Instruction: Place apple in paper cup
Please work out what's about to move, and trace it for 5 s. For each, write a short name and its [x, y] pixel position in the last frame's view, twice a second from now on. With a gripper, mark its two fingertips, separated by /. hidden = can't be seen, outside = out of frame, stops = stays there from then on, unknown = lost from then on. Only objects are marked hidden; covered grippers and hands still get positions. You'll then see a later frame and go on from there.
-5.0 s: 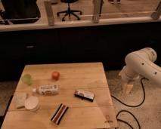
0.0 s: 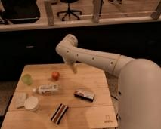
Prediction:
robot's right gripper: [74, 72]/[65, 59] [71, 71]/[61, 60] [68, 72]/[58, 61] [65, 74]/[55, 63] [64, 75]/[54, 64] [63, 75]/[53, 66] [62, 76]/[52, 66] [62, 76]/[51, 67] [61, 76]/[51, 68] [59, 75]/[51, 69] [58, 74]/[52, 69]

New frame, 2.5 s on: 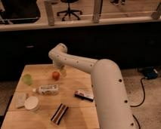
robot's right gripper: [63, 75]/[53, 66] [62, 76]/[52, 66] [62, 76]/[51, 67] [61, 76]/[51, 68] [59, 75]/[51, 69] [58, 74]/[52, 69] [58, 73]/[52, 68] [57, 69]/[51, 66] [59, 72]/[50, 66] [60, 72]/[50, 67] [59, 72]/[51, 68]

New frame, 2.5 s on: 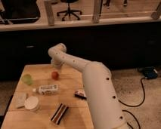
robot's right gripper: [58, 74]/[52, 69] [58, 73]/[52, 68] [57, 69]/[51, 66] [59, 72]/[50, 66] [60, 72]/[50, 67] [59, 72]/[51, 68] [57, 70]/[53, 68] [60, 72]/[50, 67] [58, 71]/[51, 68] stops

